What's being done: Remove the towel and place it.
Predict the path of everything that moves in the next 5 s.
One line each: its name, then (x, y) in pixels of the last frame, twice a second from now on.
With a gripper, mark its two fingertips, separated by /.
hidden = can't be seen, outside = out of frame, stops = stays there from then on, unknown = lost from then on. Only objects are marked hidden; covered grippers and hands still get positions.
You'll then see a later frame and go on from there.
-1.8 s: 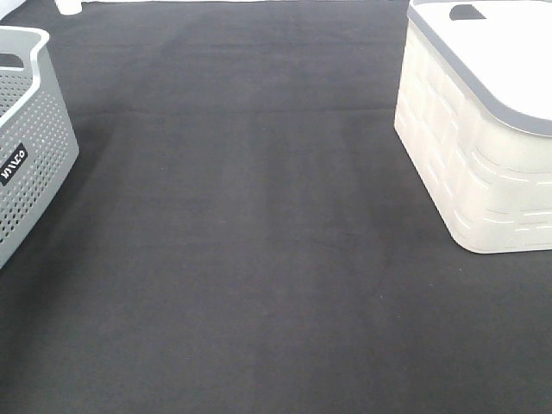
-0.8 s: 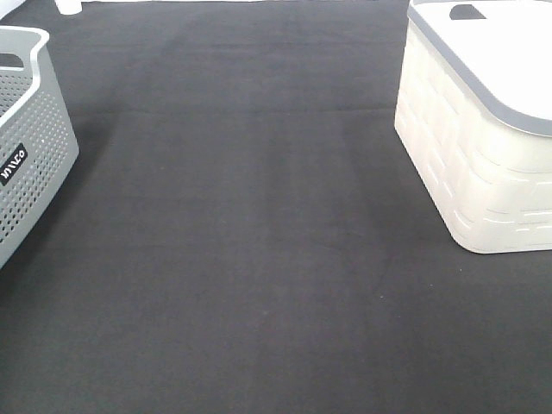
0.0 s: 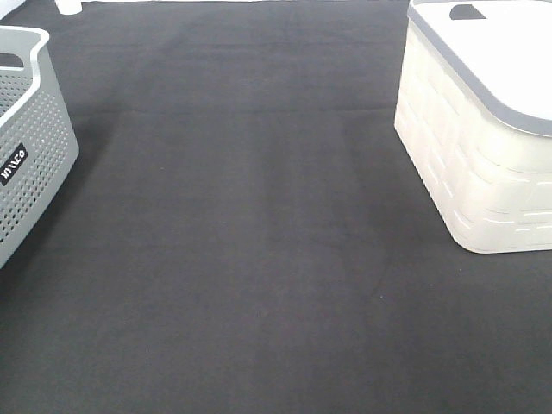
grey-purple towel: hidden hidden hidden hidden hidden hidden hidden hidden (62, 74) (214, 60) (252, 50)
right gripper: outside outside outside outside outside outside outside outside outside (429, 109)/(464, 71) (372, 47)/(374, 40)

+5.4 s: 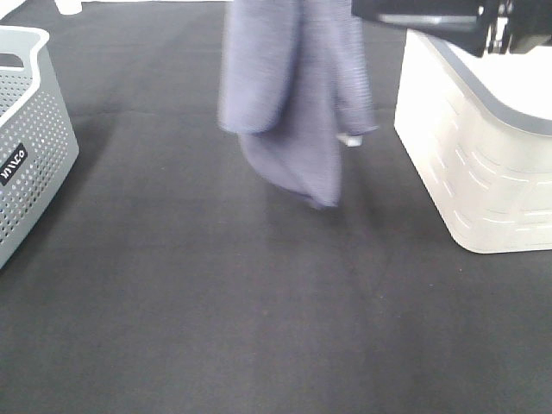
grey-purple towel: (298, 62) (332, 89) (357, 97) (345, 97) (343, 99) (343, 101) (345, 103) (348, 106) (351, 108) (347, 109) (327, 113)
right gripper: (352, 7)/(354, 1) (378, 0)/(379, 0) (344, 3)/(346, 0) (309, 58)/(310, 52) (283, 154)/(283, 148) (302, 174)/(301, 168) (320, 188)/(318, 182) (336, 191)/(334, 185) (355, 194)/(352, 187) (375, 175)/(372, 168) (389, 115)/(386, 109)

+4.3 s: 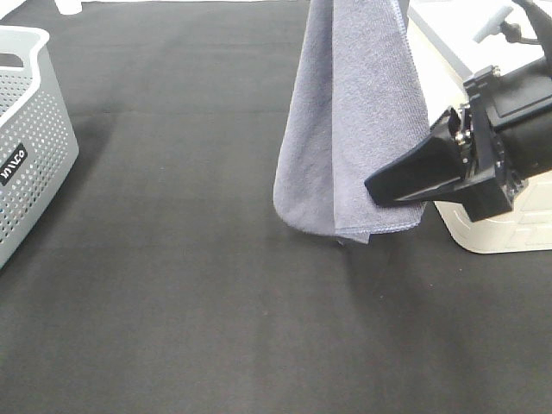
grey-purple towel: (354, 108) (334, 111) (314, 115) (288, 93) (259, 53) (246, 41) (246, 110) (251, 135) (247, 157) (254, 189) (250, 197)
left gripper: outside outside outside outside outside outside (138, 77)/(143, 78) (146, 148)/(151, 150) (120, 195)/(125, 197) (117, 244)/(123, 247) (106, 249)/(111, 251)
right gripper: (371, 195)/(367, 188) (385, 135)/(381, 129) (398, 76)/(395, 70) outside outside outside (336, 111)/(341, 113) (348, 142)/(353, 143) (356, 187)/(361, 188) (370, 245)/(376, 246) (363, 267)/(370, 269)

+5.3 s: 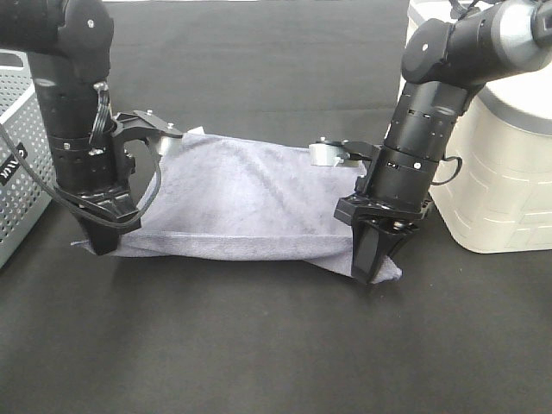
grey-purple towel: (248, 201) (251, 215) (252, 221) (251, 224) (251, 224) (251, 224) (251, 226) (252, 227) (253, 229) (254, 230) (254, 238)
left gripper: (99, 252)/(104, 254) (98, 252)/(103, 254) (91, 249)/(107, 258) (81, 244)/(114, 264) (46, 182)/(98, 201) (0, 105)/(13, 118) stops
right gripper: (360, 279)/(367, 281) (362, 284)/(400, 279) (370, 273)/(420, 267) (381, 253)/(433, 249) (357, 228)/(410, 228) (335, 244)/(385, 233) (345, 281)/(389, 268) (356, 312)/(396, 297) (367, 318)/(412, 303) (357, 324)/(400, 306) (376, 354)/(417, 332)

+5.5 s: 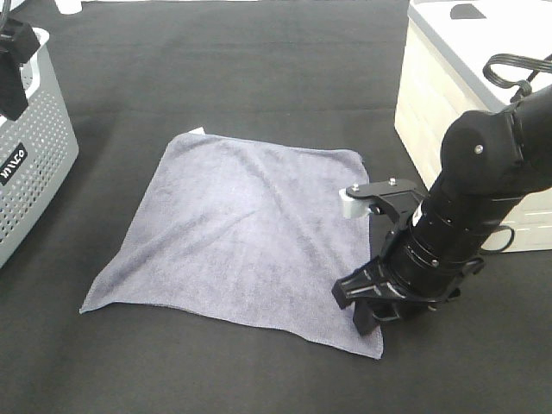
left gripper: (0, 106)/(15, 120) (0, 106)/(16, 120) (0, 109)/(34, 122) outside outside outside outside outside outside outside outside
right gripper: (363, 333)/(405, 317) (357, 311)/(403, 297) (342, 261)/(411, 245) (339, 129)/(411, 120) (451, 84)/(501, 76) (515, 63)/(550, 56) outside outside outside outside outside

